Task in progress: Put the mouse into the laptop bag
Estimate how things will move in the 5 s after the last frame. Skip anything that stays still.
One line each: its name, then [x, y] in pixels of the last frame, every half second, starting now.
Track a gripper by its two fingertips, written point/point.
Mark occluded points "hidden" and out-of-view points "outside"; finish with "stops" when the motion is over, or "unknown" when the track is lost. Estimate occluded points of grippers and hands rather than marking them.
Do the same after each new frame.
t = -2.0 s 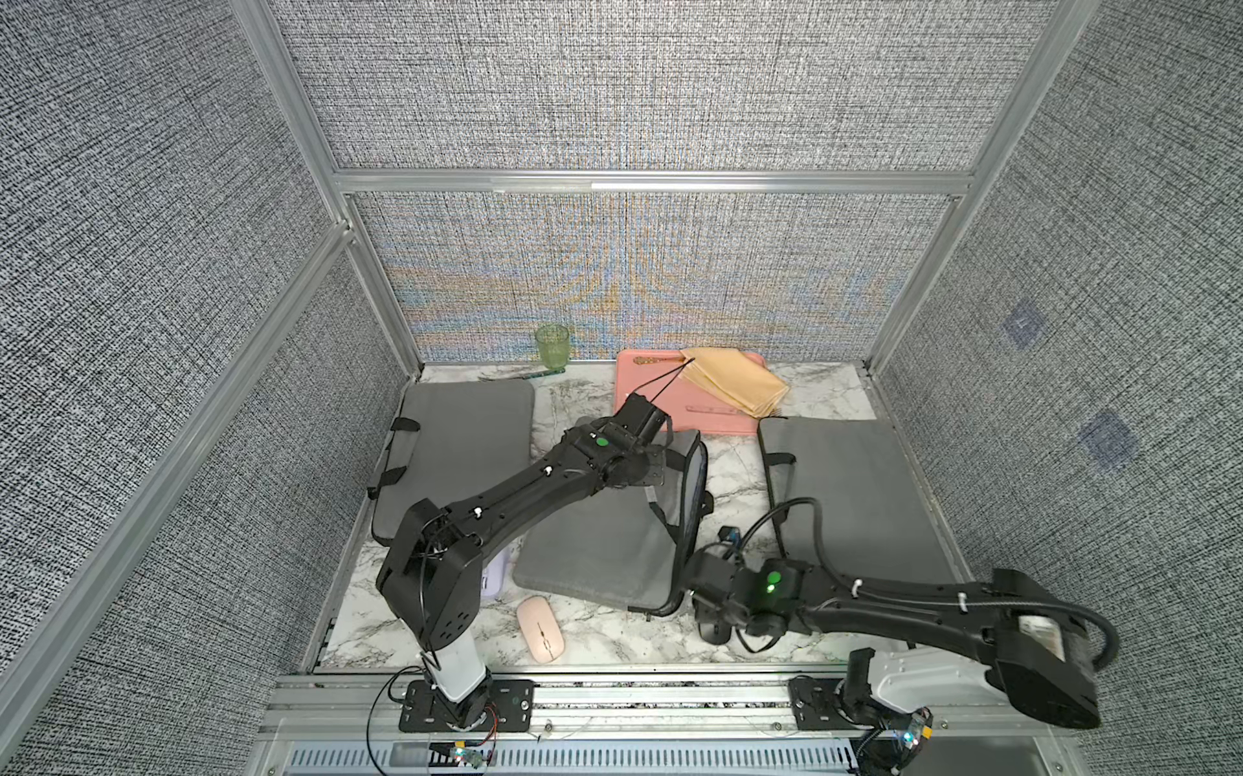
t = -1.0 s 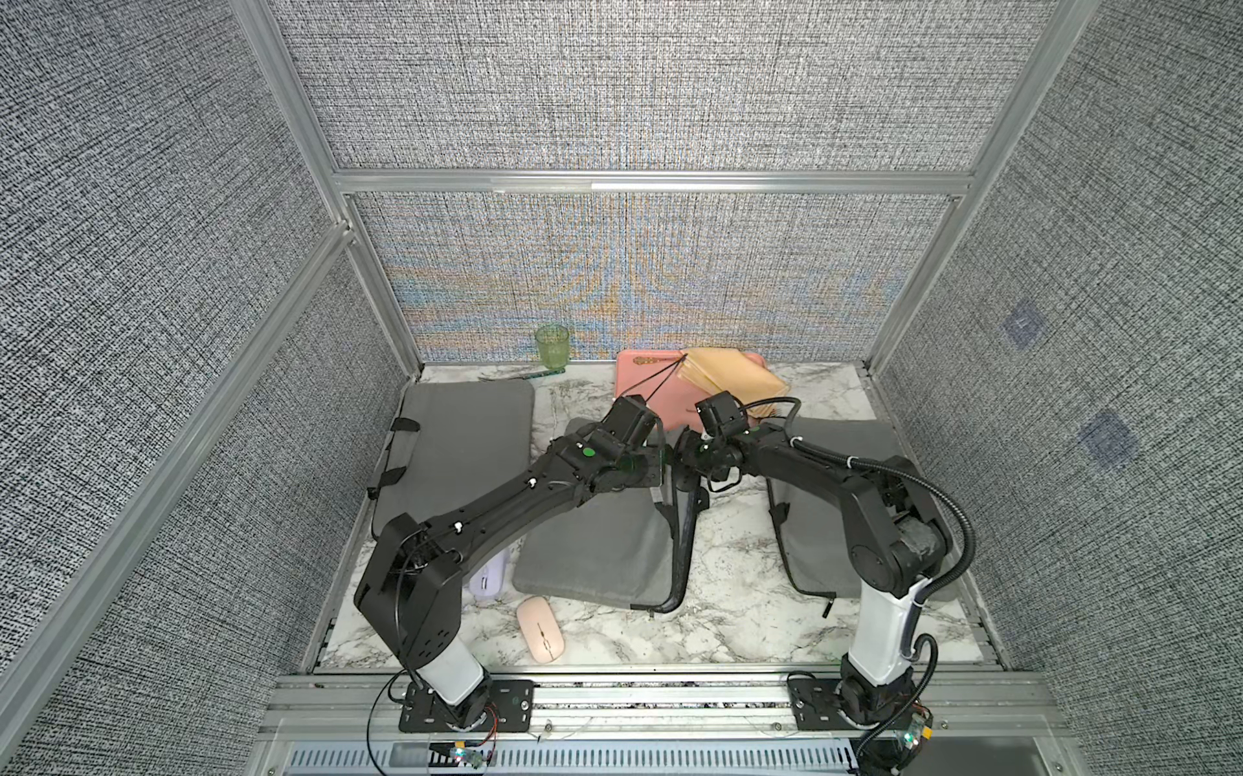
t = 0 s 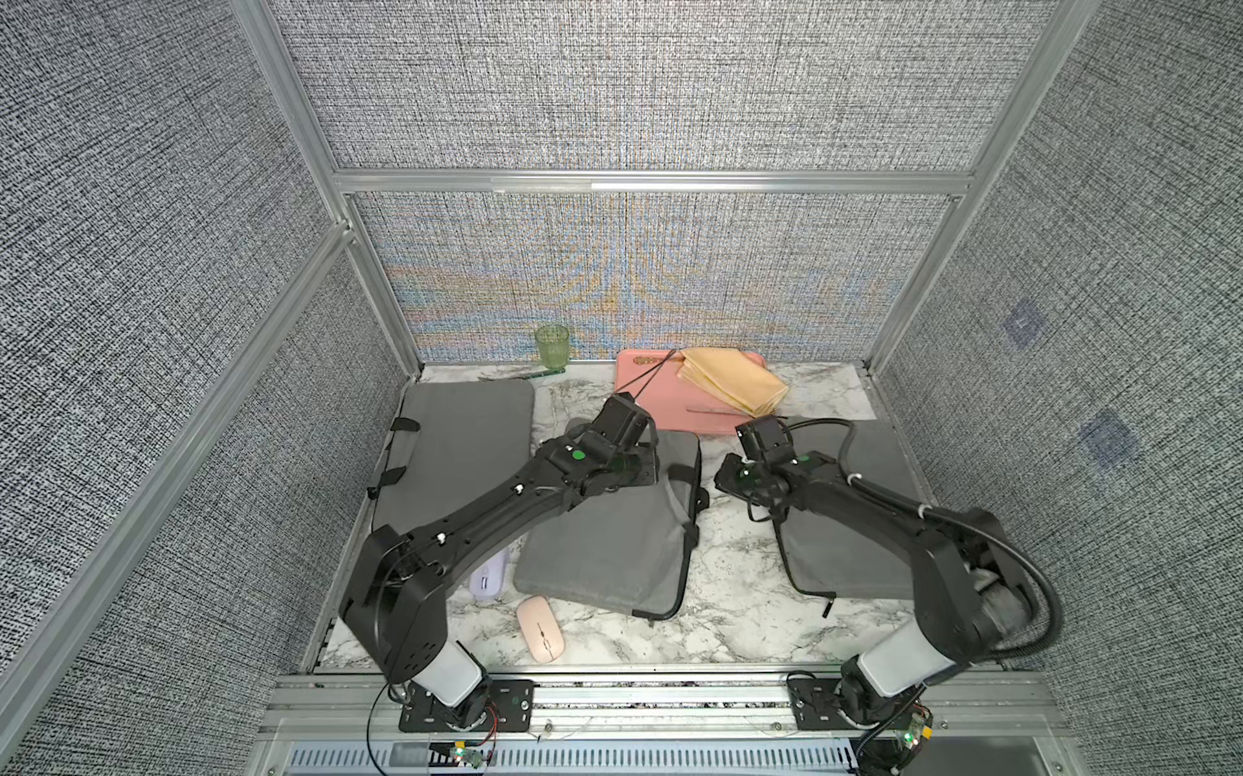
robot's left gripper: [637, 464]/[658, 463] [552, 542]/[592, 510] [581, 589]/[608, 546] [582, 590]/[605, 544] [591, 616]/[619, 571] [618, 588]/[620, 587] [607, 561]/[610, 559] [578, 557]/[581, 556] [557, 560]/[597, 535] [567, 616]/[598, 575] [587, 582]/[590, 578]
robot's right gripper: [714, 479]/[732, 487] [702, 589]/[733, 587] [644, 635]/[674, 626] [642, 629]/[652, 627] [646, 624]/[647, 624] [650, 621]/[651, 621] [668, 608]/[669, 608] [626, 633]/[627, 632] [614, 623]/[615, 623] [603, 613]/[604, 612] [617, 593]/[618, 593]

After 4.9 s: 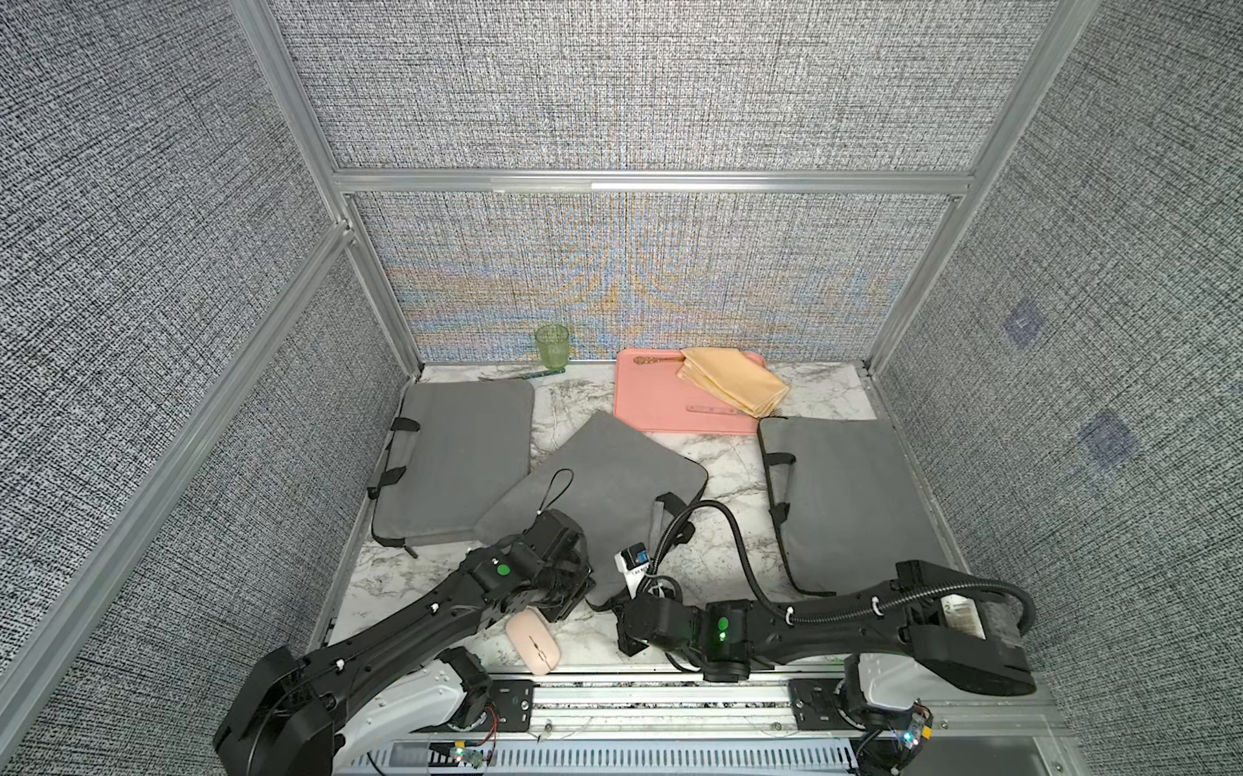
grey laptop bag: [594, 504] [585, 498] [576, 491] [571, 487] [571, 487] [569, 488] [565, 490] [558, 487] [559, 486] [578, 493] [616, 493]
robot's left gripper: [590, 589]/[593, 585] [570, 551]/[573, 547] [589, 553]/[592, 549] [589, 552]/[592, 549] [590, 553]/[593, 550] [586, 554]/[589, 550] [577, 593]/[601, 556] [583, 564]/[585, 562] [569, 567]/[571, 564] [546, 558]/[549, 555] [552, 529]/[555, 526]
robot's right gripper: [614, 604]/[614, 604] [624, 556]/[624, 556] [656, 583]/[657, 583] [605, 601]/[632, 577] [593, 585]/[613, 566] [609, 574]/[610, 573] [582, 574]/[583, 573] [585, 571]/[586, 571] [628, 549]/[629, 548] [692, 539]/[693, 539] [735, 556]/[736, 557]

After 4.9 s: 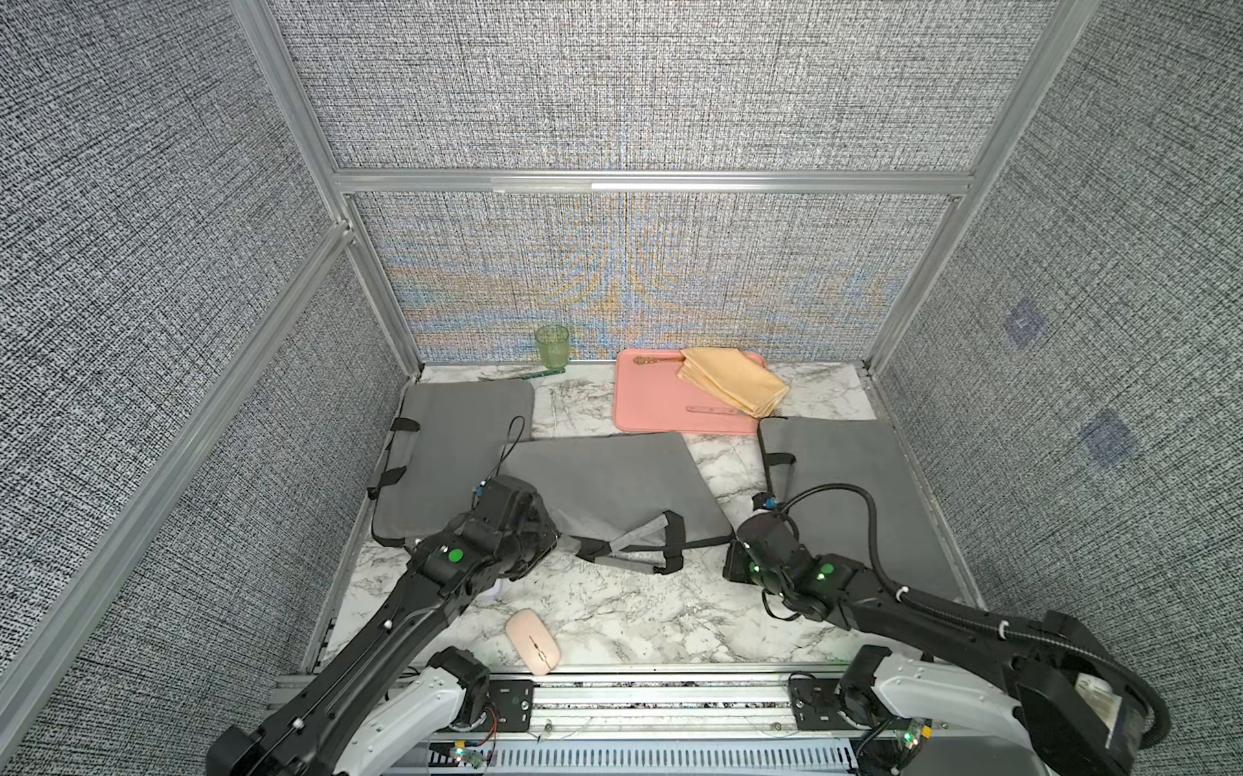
grey laptop bag: [608, 493] [644, 494] [641, 504] [630, 502] [625, 501] [616, 497] [612, 500] stops
robot's left gripper: [551, 534]/[553, 532] [566, 499]/[568, 497] [526, 534]/[564, 497] [580, 590]/[615, 550] [609, 555]/[613, 551] [611, 545]/[614, 542] [604, 551]/[608, 548] [596, 553]/[600, 551] [592, 552]/[596, 550] [593, 552]/[597, 550] [580, 553]/[584, 551]
robot's right gripper: [731, 551]/[732, 551] [699, 598]/[699, 598] [650, 612]/[651, 611] [611, 604]/[612, 604] [629, 620]/[630, 620] [667, 599]/[667, 599] [706, 546]/[752, 549] [683, 498]/[716, 505] [703, 523]/[705, 524] [698, 504]/[739, 514] [696, 527]/[705, 529]

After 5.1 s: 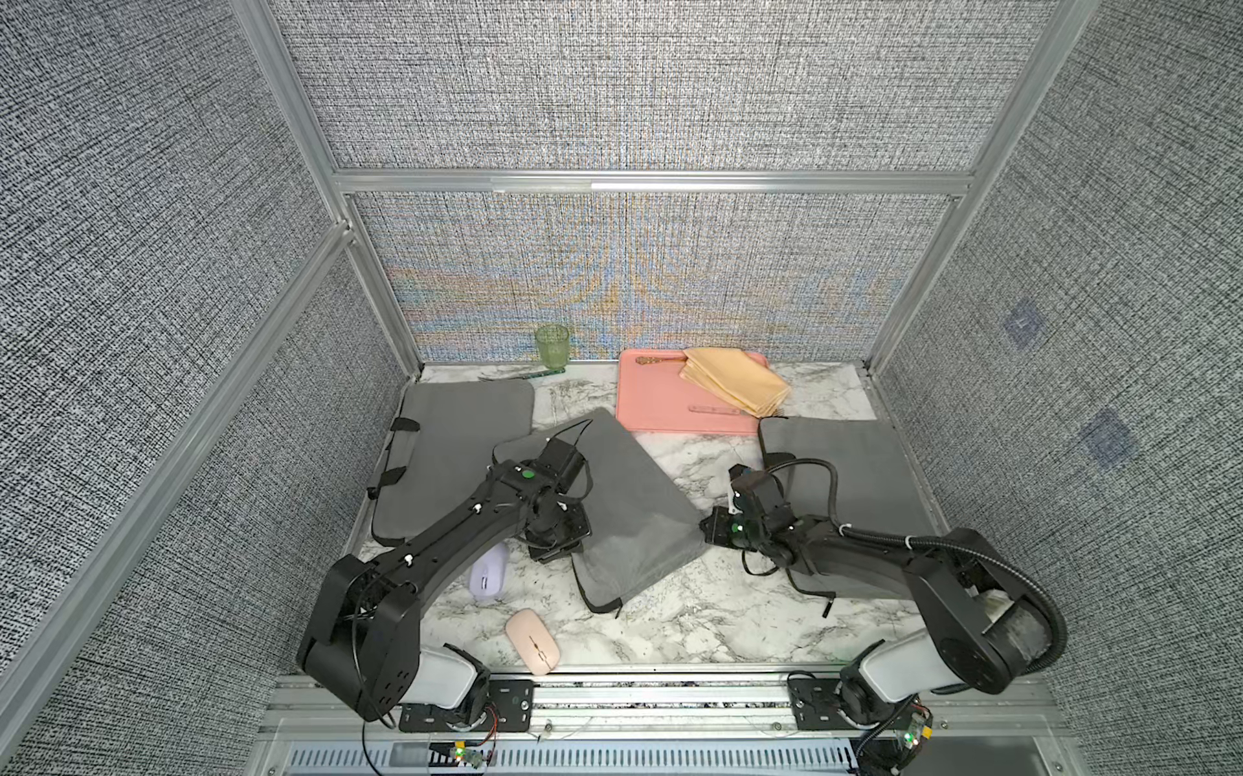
grey laptop bag: [604, 504] [594, 497] [587, 481] stops
grey laptop bag: [855, 506] [858, 508] [863, 510] [864, 510] [864, 510] [864, 510] [867, 511] [848, 519] [807, 531] [817, 523] [823, 518]
pink tray with utensils: [695, 392] [705, 392] [717, 392] stops
robot's left gripper: [578, 552]/[582, 550] [557, 538]/[562, 536] [539, 494]/[544, 492] [529, 485]/[573, 463] [538, 474]/[583, 450] [734, 495]/[773, 493] [788, 526]/[815, 524] [766, 521]/[769, 521] [725, 549]/[727, 548] [753, 541]/[755, 541] [742, 537]/[766, 534]
robot's right gripper: [700, 529]/[702, 529] [674, 563]/[676, 563] [640, 542]/[643, 542] [665, 516]/[703, 520] [792, 504]/[837, 531] [850, 525]/[883, 564] [842, 526]/[870, 564] [816, 522]/[842, 555] [770, 527]/[805, 549] [766, 548]/[808, 565] [765, 617]/[799, 631]

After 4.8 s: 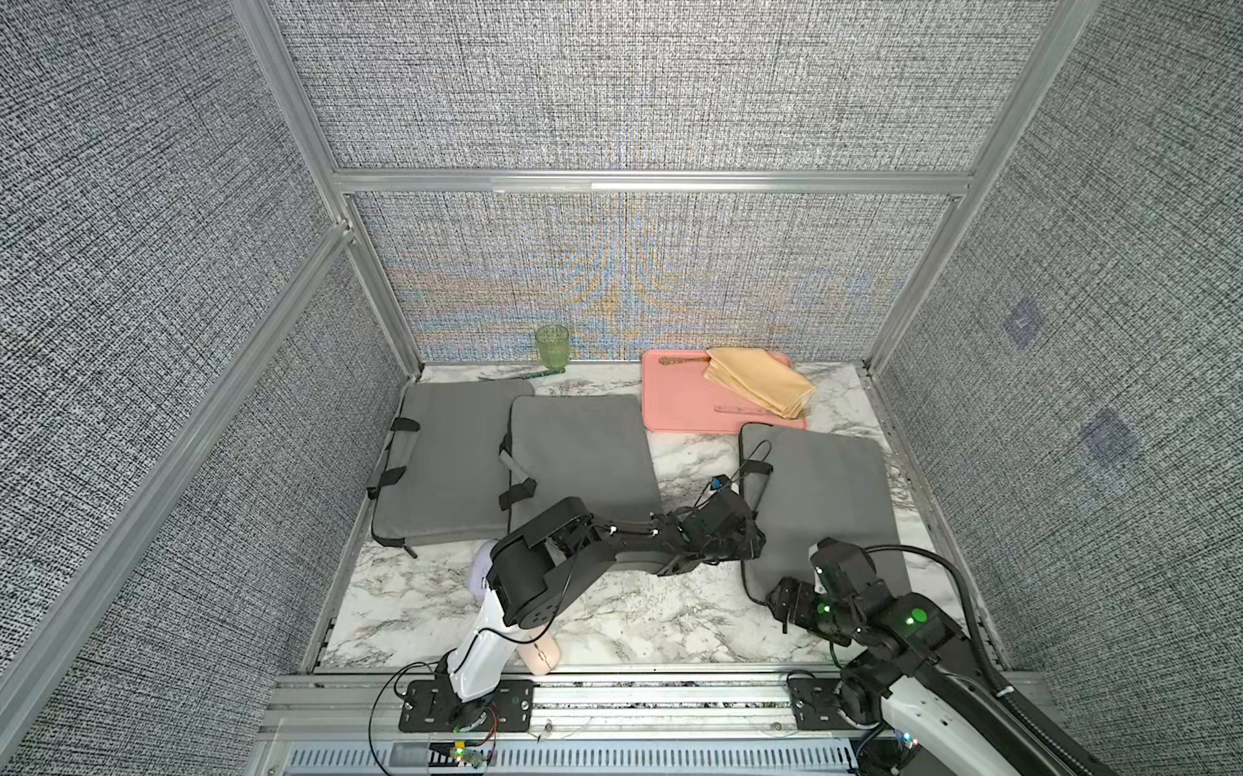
grey laptop bag: [823, 518] [823, 518] [823, 518] [825, 518] [800, 531] [784, 525] [769, 518] [758, 515] [748, 514] [760, 506] [779, 496]
robot's left gripper: [744, 541]/[765, 539] [730, 513]/[755, 509] [702, 487]/[730, 481] [743, 475]/[769, 469] [733, 479]/[736, 478] [708, 511]/[711, 510] [693, 531]/[696, 528] [687, 540]/[694, 535] [703, 578]/[729, 558] [719, 537]/[721, 535] [744, 531]/[746, 529]
robot's right gripper: [766, 600]/[805, 616] [759, 615]/[784, 624] [777, 619]/[779, 619] [783, 619]/[783, 619] [733, 617]/[733, 617] [776, 608]/[776, 609] [812, 598]/[813, 599] [824, 559]/[825, 560] [815, 596]/[816, 596] [802, 612]/[803, 613] [785, 607]/[785, 607]

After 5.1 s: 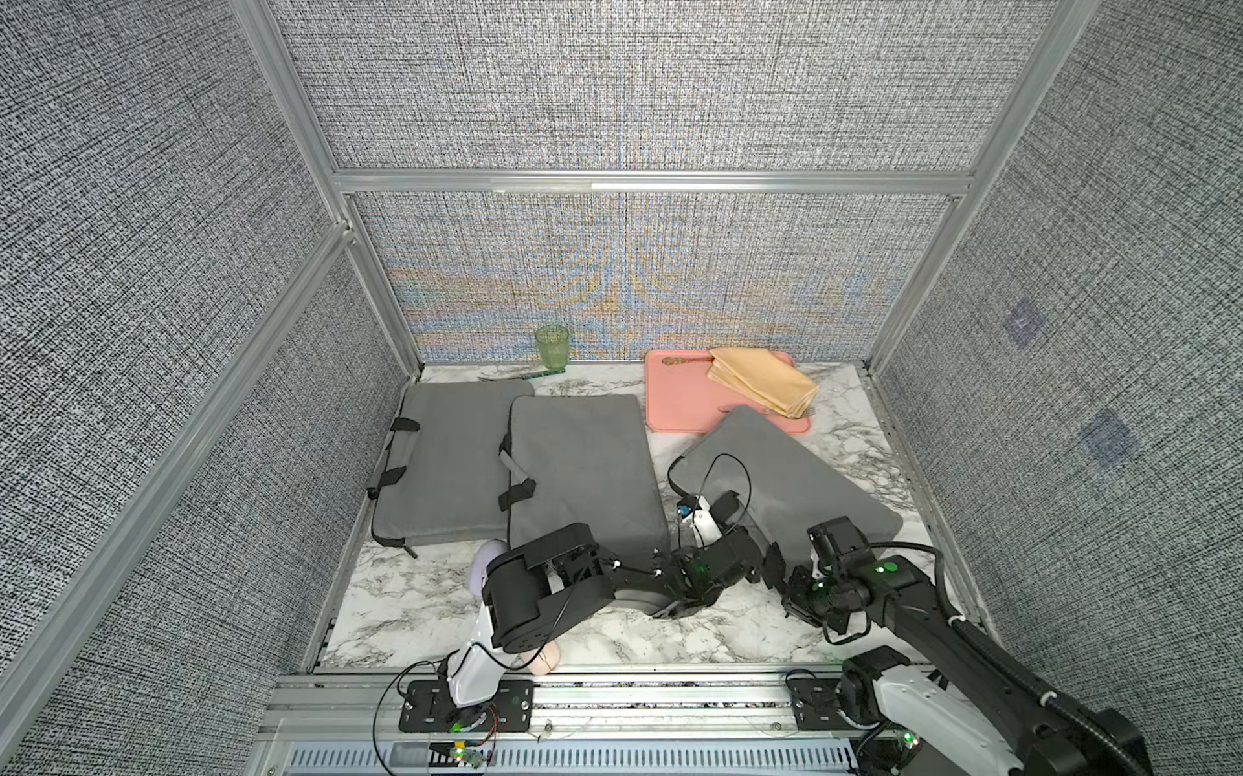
grey laptop bag: [785, 493] [766, 494] [747, 496] [743, 497] [769, 499] [785, 500] [806, 505] [820, 509] [837, 511] [835, 513] [804, 503]
robot's left gripper: [745, 535]/[748, 533] [721, 519]/[723, 518] [714, 529]/[717, 527] [701, 545]/[736, 521] [643, 550]/[685, 529] [711, 531]/[712, 531] [734, 538]/[741, 536] [684, 525]/[719, 507] [716, 498]/[748, 481] [737, 488]/[740, 487] [708, 501]/[711, 499]
robot's right gripper: [784, 608]/[785, 608] [791, 605]/[792, 605] [813, 598]/[814, 599] [841, 578]/[842, 579] [875, 567]/[876, 568] [844, 574]/[844, 575] [766, 575]/[767, 575] [773, 576]/[773, 577] [811, 588]/[812, 588] [770, 594]/[771, 595] [744, 582]/[744, 582]

